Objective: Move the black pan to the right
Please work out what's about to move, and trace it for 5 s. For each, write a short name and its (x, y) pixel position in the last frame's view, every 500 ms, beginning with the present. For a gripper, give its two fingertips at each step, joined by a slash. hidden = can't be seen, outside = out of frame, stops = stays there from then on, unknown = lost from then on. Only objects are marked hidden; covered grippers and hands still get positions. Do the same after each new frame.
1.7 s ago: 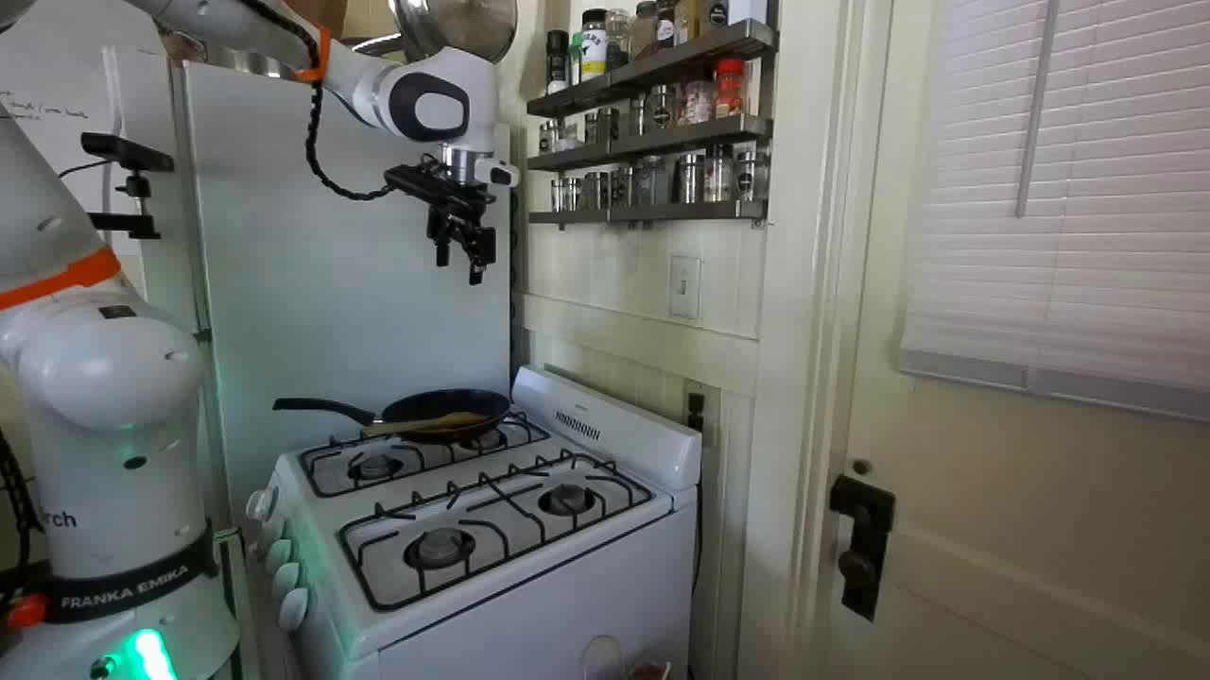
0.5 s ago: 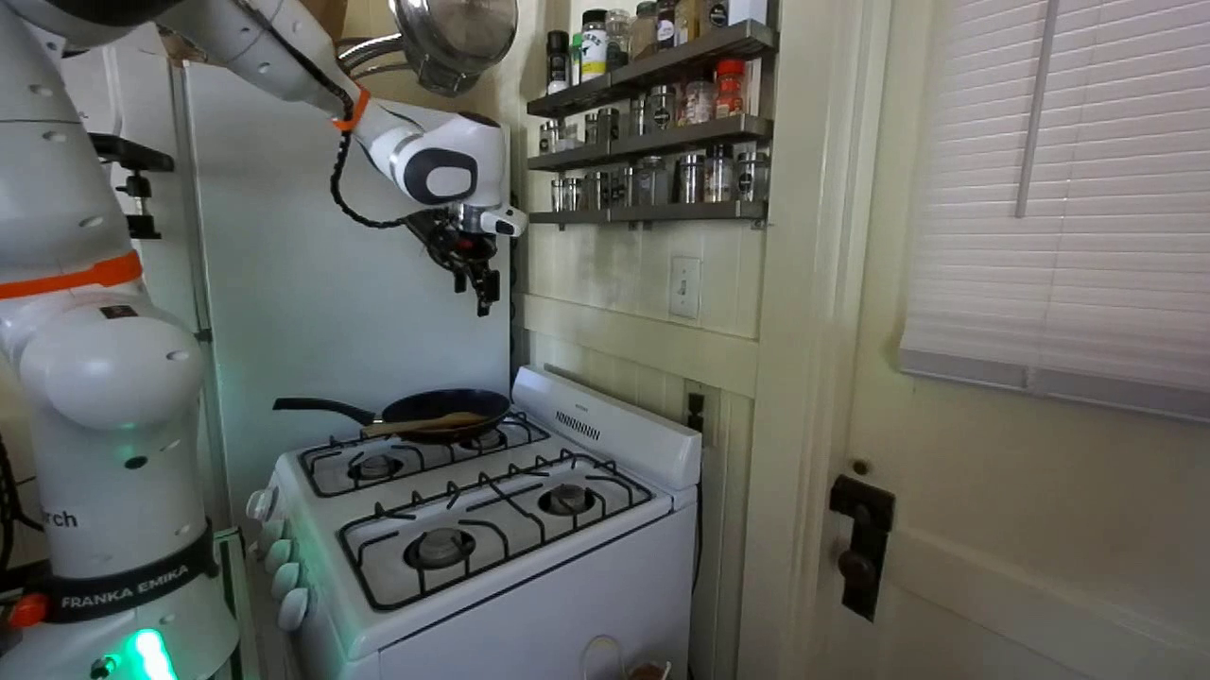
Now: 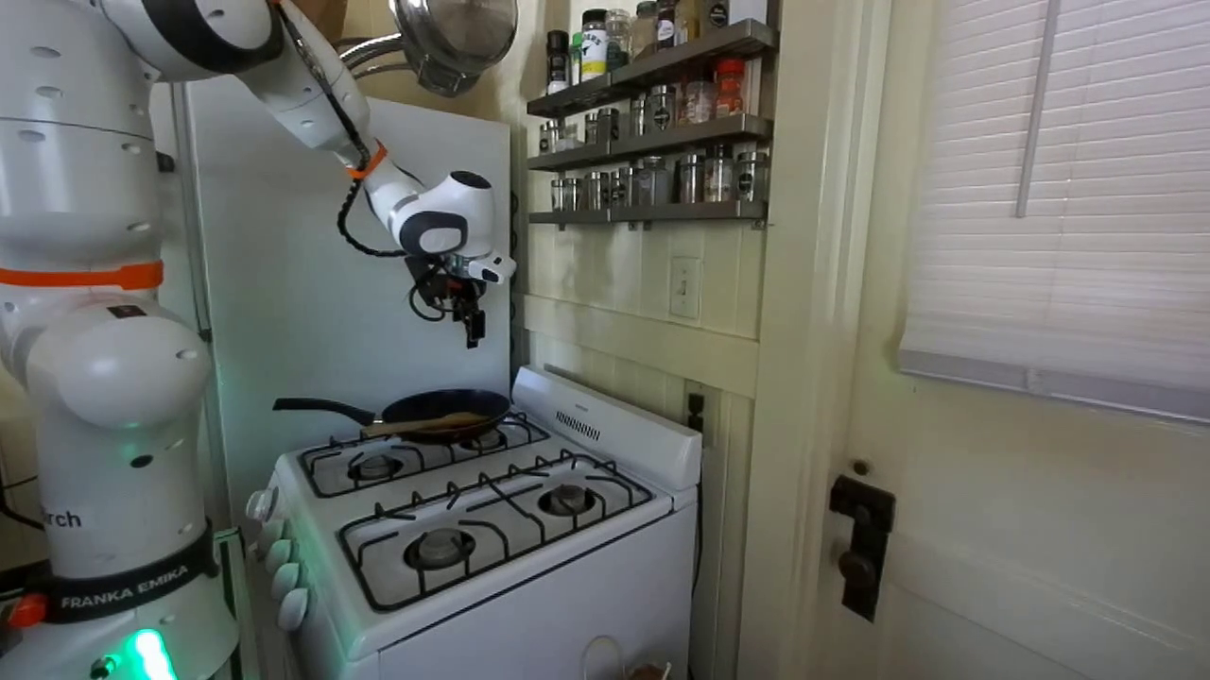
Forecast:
gripper: (471, 346)/(457, 322) (450, 341)/(443, 314) (415, 334)/(422, 310) (361, 321)/(381, 305) (324, 312)/(346, 302) (340, 333)/(355, 320) (368, 380)/(372, 357) (363, 388)/(369, 366) (342, 389)/(355, 372) (315, 386)/(333, 376) (312, 400)/(328, 393)

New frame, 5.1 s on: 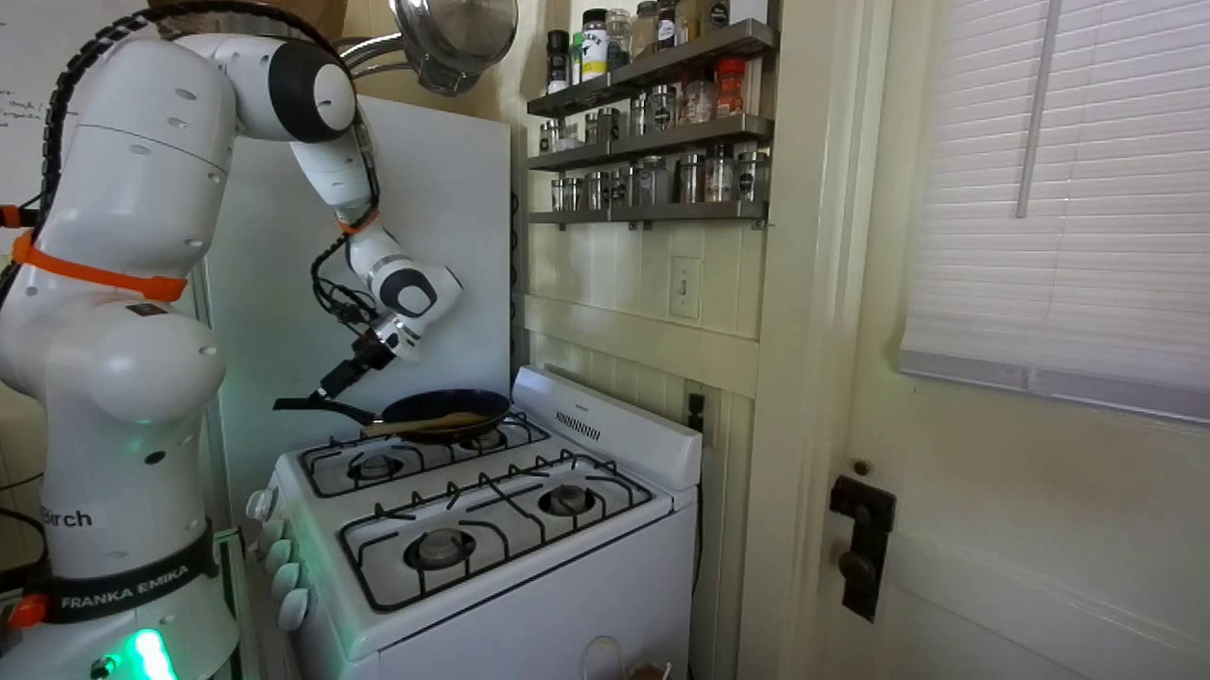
black frying pan: (431, 414) (429, 412) (430, 412) (431, 413) (431, 414) (430, 414) (428, 414) (419, 416) (406, 418) (399, 428) (399, 433)
wooden spoon: (429, 423) (427, 423) (427, 423) (426, 423) (425, 423) (422, 423) (418, 423) (407, 425) (393, 428) (382, 436) (384, 434)
gripper: (313, 403)/(328, 396) (341, 419)/(351, 408) (358, 419)/(366, 404) (347, 413)/(355, 394) (333, 407)/(346, 388) (321, 407)/(339, 387) (312, 406)/(326, 394) (303, 401)/(311, 394) (289, 390)/(299, 384) (273, 396)/(284, 391) (272, 393)/(284, 389)

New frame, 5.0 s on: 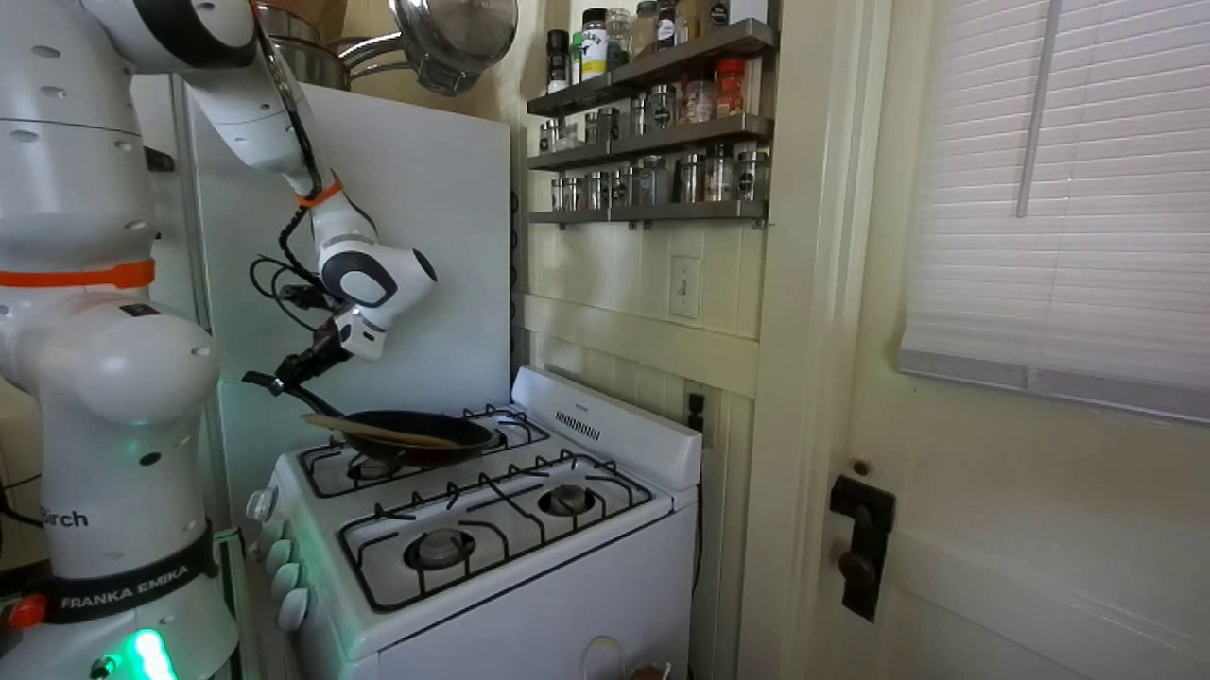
black frying pan: (399, 433) (401, 444) (403, 453) (410, 452) (421, 452) (447, 456) (465, 474) (471, 478) stops
wooden spoon: (384, 434) (389, 448) (393, 459) (403, 460) (417, 462) (442, 470) (465, 485) (469, 491) stops
gripper: (272, 393)/(284, 389) (265, 411)/(278, 408) (261, 424)/(272, 421) (262, 424)/(273, 421) (282, 421)/(293, 417) (308, 419)/(318, 415) (312, 433)/(321, 431) (315, 439)/(322, 438) (315, 438)/(322, 438) (315, 438)/(322, 438) (348, 441)/(354, 439)

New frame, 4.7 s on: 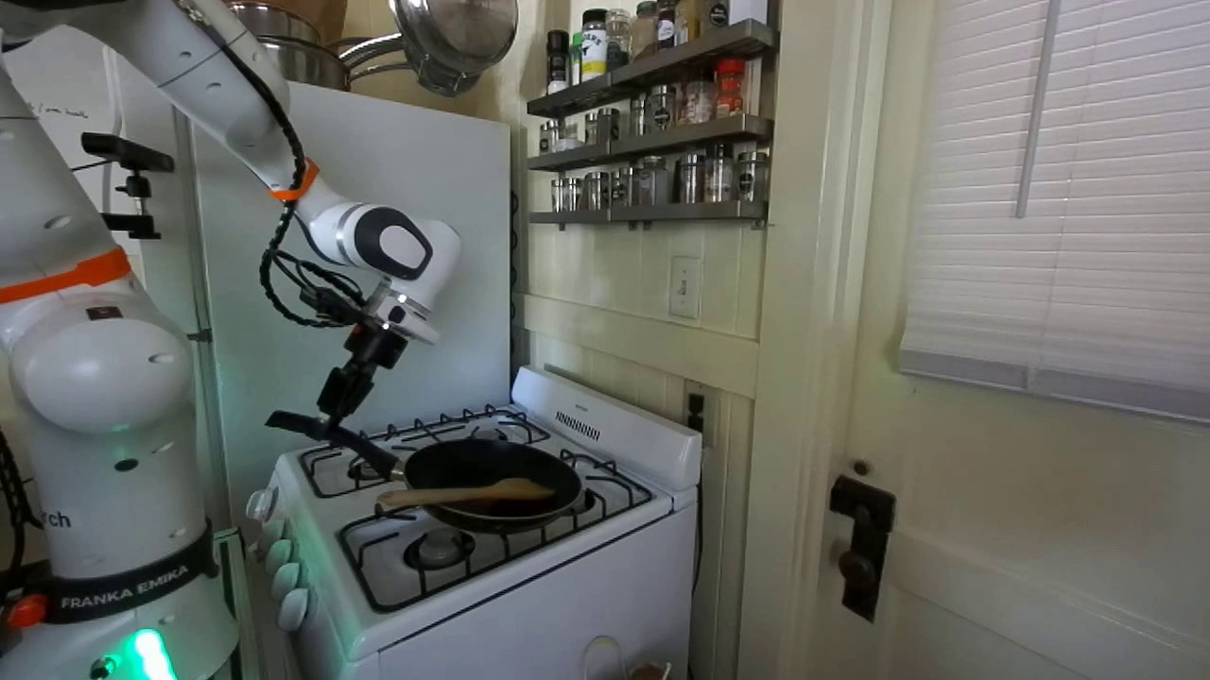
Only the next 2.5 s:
gripper: (316, 438)/(323, 438) (363, 441)/(368, 438) (396, 437)/(399, 434) (428, 428)/(431, 424) (430, 423)/(434, 416) (387, 400)/(398, 400)

